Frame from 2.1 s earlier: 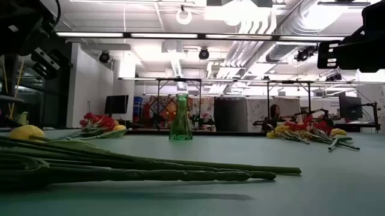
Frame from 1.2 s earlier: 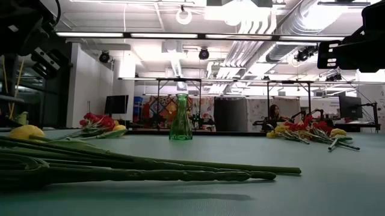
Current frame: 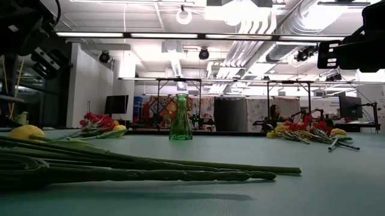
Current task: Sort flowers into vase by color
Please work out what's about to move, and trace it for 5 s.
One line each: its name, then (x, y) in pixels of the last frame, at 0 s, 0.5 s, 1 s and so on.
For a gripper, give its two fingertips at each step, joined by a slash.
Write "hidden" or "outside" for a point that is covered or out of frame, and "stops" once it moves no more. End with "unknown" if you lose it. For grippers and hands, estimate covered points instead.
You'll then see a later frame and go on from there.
robot's right gripper: (335, 53)/(335, 53) (335, 53)/(335, 53) (335, 53)/(335, 53) (335, 53)/(335, 53) (335, 53)/(335, 53) (335, 52)/(335, 52) outside (287, 78)/(287, 78) (274, 101)/(274, 101) (289, 118)/(291, 118) (288, 138)/(303, 139)

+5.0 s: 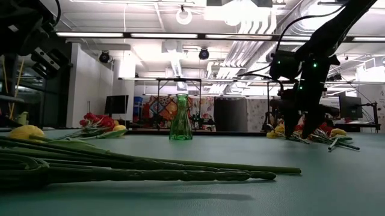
yellow flower bunch: (285, 134) (282, 134) (273, 125) (238, 81) (209, 38) (187, 18) (172, 30) (174, 38) (174, 46) (171, 50) (168, 53)
robot's right gripper: (288, 138)/(303, 139) (284, 141)/(297, 141) (288, 141)/(293, 141) (243, 111)/(244, 111) (212, 26)/(212, 26) (177, 30)/(177, 30) (171, 43)/(171, 43) (171, 53)/(171, 53) (177, 61)/(177, 61) (172, 65)/(173, 65) (170, 66)/(170, 66)

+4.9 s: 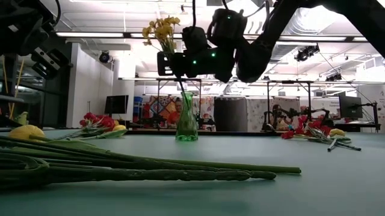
yellow flower bunch: (169, 53) (168, 54) (173, 61) (179, 65) (179, 65) (179, 65) (180, 66) (181, 67) (182, 70) stops
robot's right gripper: (171, 66)/(171, 66) (168, 66)/(170, 66) (165, 68)/(178, 66) (172, 74)/(183, 73) (194, 81)/(202, 79) (201, 106)/(202, 106) (189, 117)/(189, 117) (183, 124)/(183, 124) (188, 123)/(188, 123) (209, 142)/(209, 142) (163, 89)/(163, 89)

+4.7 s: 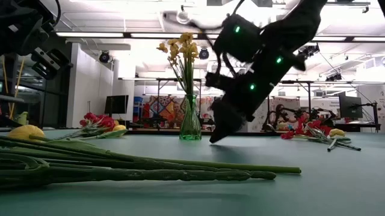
yellow flower bunch: (60, 172) (60, 172) (60, 172) (60, 172) (60, 172) (60, 171) (59, 165) (57, 159) (79, 104) (83, 95) (117, 59)
red flower bunch: (78, 156) (78, 156) (78, 156) (78, 156) (78, 156) (78, 156) (78, 154) (78, 152) (78, 149) (76, 148) (75, 147)
green-stemmed flower bunch: (75, 163) (75, 163) (75, 163) (75, 163) (74, 162) (73, 160) (72, 157) (72, 154) (69, 150) stops
robot's right gripper: (210, 140)/(210, 140) (142, 42)/(142, 47) outside/(73, 35) outside/(40, 72) outside/(41, 116) (36, 170)/(72, 161) (85, 187)/(99, 171) (110, 156)/(111, 155) (205, 81)/(205, 81) (248, 104)/(248, 104) outside

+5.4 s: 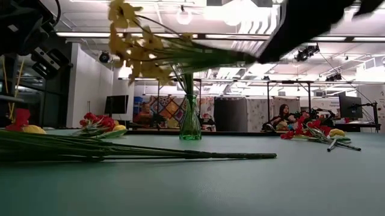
yellow flower bunch: (168, 49) (189, 12) (165, 15) (183, 16) (200, 18) (198, 11) (197, 9) (196, 11) (178, 13) (156, 13) (159, 10)
robot's left gripper: (30, 9)/(28, 7) (30, 9)/(28, 7) (30, 9)/(28, 7) (30, 9)/(28, 7) (30, 9)/(28, 7) (30, 9)/(28, 7) (50, 16)/(49, 14) (96, 28)/(96, 27) (97, 11)/(96, 10) (130, 15)/(128, 10) outside
robot's right gripper: (256, 67)/(256, 67) (194, 32)/(194, 32) (165, 23)/(165, 23) (174, 23)/(174, 23) (204, 33)/(204, 33) (197, 13)/(197, 13) (195, 8)/(195, 8) (193, 13)/(193, 13) (188, 8)/(188, 8) (153, 14)/(154, 14) (152, 5)/(152, 5)

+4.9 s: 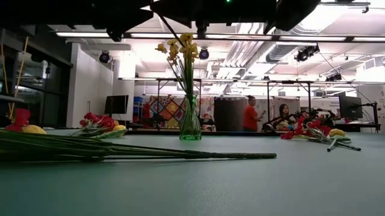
yellow flower bunch: (183, 70) (183, 70) (183, 70) (183, 70) (183, 70) (183, 70) (185, 70) (192, 70) stops
yellow flower bunch: (158, 10) (160, 7) (161, 6) (161, 5) (156, 10) (153, 20) (159, 25) (161, 26) (162, 32) (164, 35) (167, 37)
robot's left gripper: (152, 7)/outside outside outside outside outside (166, 27)/(166, 27) (173, 50)/(173, 50) (177, 48)/(178, 48) (178, 54)/(178, 54) (179, 57)/(179, 57) (179, 62)/(180, 62)
robot's right gripper: (152, 7)/(152, 7) outside outside outside (159, 6)/(165, 12) (202, 11)/(211, 15) (221, 20)/(232, 17) (221, 21)/(232, 19) (220, 21)/(230, 20) stops

